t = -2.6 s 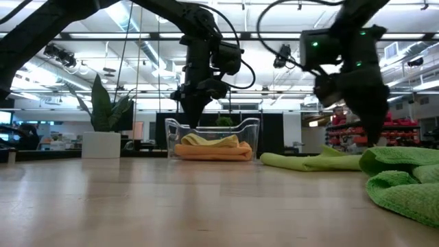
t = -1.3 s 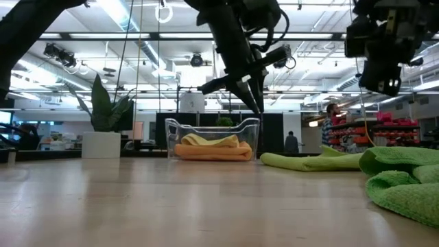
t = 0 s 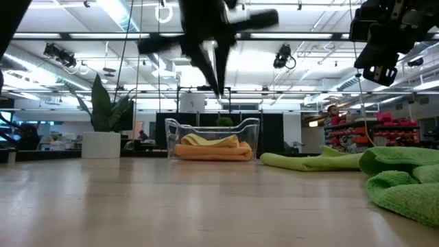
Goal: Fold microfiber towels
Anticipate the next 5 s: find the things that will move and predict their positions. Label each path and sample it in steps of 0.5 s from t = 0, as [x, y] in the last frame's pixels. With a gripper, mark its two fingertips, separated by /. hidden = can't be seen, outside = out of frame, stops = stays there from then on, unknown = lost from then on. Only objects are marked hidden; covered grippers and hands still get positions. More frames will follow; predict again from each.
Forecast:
yellow-green folded towel: [318, 161] [318, 161] [318, 161] [318, 161] [318, 161] [318, 161] [321, 161] [325, 161] [329, 160] [333, 159] [333, 159]
robot's left gripper: [220, 98]/[223, 97] [201, 55]/[203, 54] [251, 109]/[252, 109] [248, 139]/[258, 130] [264, 152]/[279, 136] [268, 165]/[283, 150] [293, 169]/[309, 152] [287, 175]/[304, 160] [298, 179]/[313, 166] [308, 181]/[321, 169] [318, 177]/[325, 169]

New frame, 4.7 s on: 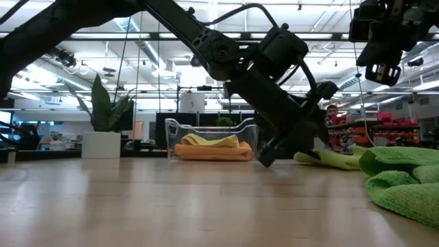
yellow-green folded towel: [334, 159] [333, 158] [332, 157] [331, 156] [308, 143] [292, 124] [268, 103] [244, 101] [231, 118] [223, 126] [218, 132]
robot's left gripper: [311, 179]/[322, 169] [320, 176]/[324, 171] [322, 171]/[323, 170] [304, 146]/[304, 146] [295, 115]/[295, 115] [287, 93]/[288, 93] [272, 65]/[272, 65] [247, 73]/[248, 73] [223, 101]/[223, 101] [203, 112]/[204, 112] [195, 131]/[197, 131]
robot's right gripper: [358, 65]/[358, 66] [356, 62]/[356, 64] [359, 71]/[359, 72] [363, 88]/[363, 89] [355, 89]/[355, 90] [351, 88]/[351, 88] [346, 89]/[346, 90] [344, 88]/[344, 88] [340, 87]/[340, 87] stops

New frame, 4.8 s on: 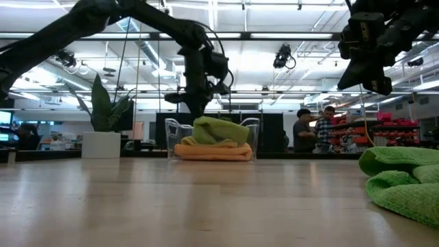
robot's left gripper: [198, 124]/[198, 124] [190, 129]/[194, 129] [192, 123]/[199, 122] [200, 111]/[207, 109] [192, 132]/[196, 131] [195, 144]/[197, 144] [213, 123]/[214, 122] [217, 141]/[217, 141] [218, 139]/[219, 139] [240, 128]/[240, 128] [236, 133]/[237, 133]
robot's right gripper: [339, 89]/[339, 89] [339, 89]/[340, 89] [339, 89]/[340, 89] [339, 89]/[340, 89] [339, 93]/[340, 94] [340, 107]/[340, 107] [337, 107]/[338, 107] [335, 106]/[336, 106] stops

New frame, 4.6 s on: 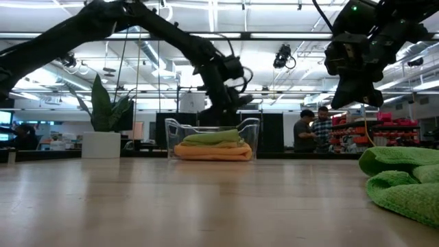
robot's left gripper: [234, 134]/[235, 134] [236, 133]/[237, 133] [243, 115]/[245, 114] [247, 71]/[249, 70] [257, 62]/[260, 61] [272, 92]/[273, 91] [335, 113]/[352, 102] [350, 133]/[376, 114] [353, 156]/[380, 138] [348, 155]/[373, 138] [355, 151]/[379, 133]
robot's right gripper: [333, 108]/[333, 109] [333, 108]/[334, 109] [335, 109]/[335, 109] [350, 72]/[350, 73] outside/[391, 1] [397, 22]/[396, 24] [395, 26]/[394, 27] [399, 32]/[399, 33] stops

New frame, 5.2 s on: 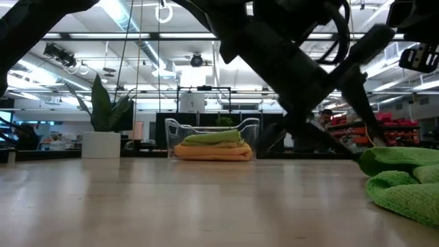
bright green microfiber towel: [414, 183] [415, 180] [417, 174] [415, 167] [371, 153] [316, 124] [318, 118] [319, 113] [309, 111] [295, 110] [284, 111]
robot's left gripper: [362, 158]/[387, 139] [386, 157]/[406, 140] [401, 142]/[403, 140] [382, 92]/[383, 91] [335, 47]/[336, 47] outside outside outside outside outside outside
robot's right gripper: [399, 32]/[399, 33] [398, 33]/[398, 34] [398, 33]/[398, 34] [424, 58]/[424, 59] [426, 61]/[426, 62] [388, 49]/[387, 51] [351, 54]/[351, 55] [337, 81]/[332, 88] [340, 84]/[328, 91] [314, 118]/[304, 122] [312, 148]/[300, 151]

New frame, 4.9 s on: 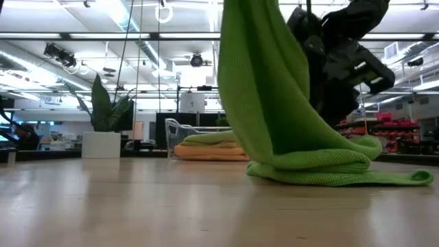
bright green microfiber towel: [284, 110] [285, 114] [280, 119] [275, 127] [283, 136] [301, 144] [304, 146] [304, 146] [307, 144] [310, 144] [311, 144]
robot's left gripper: outside outside outside outside [210, 15]/[211, 14] [223, 40]/[224, 39] [227, 41]/[229, 40] [229, 40]/[231, 39] [243, 33]/[244, 32] [235, 41]/[236, 41] [231, 41]/[232, 40]
robot's right gripper: [311, 140]/[300, 144] [322, 163]/[311, 166] [314, 131]/[310, 133] [313, 155]/[301, 159] [351, 146]/[332, 152] [422, 146]/[392, 155] [372, 111]/[348, 122] [356, 119]/[333, 127] [372, 144]/[347, 152] [422, 149]/[403, 154] [412, 153]/[406, 154]

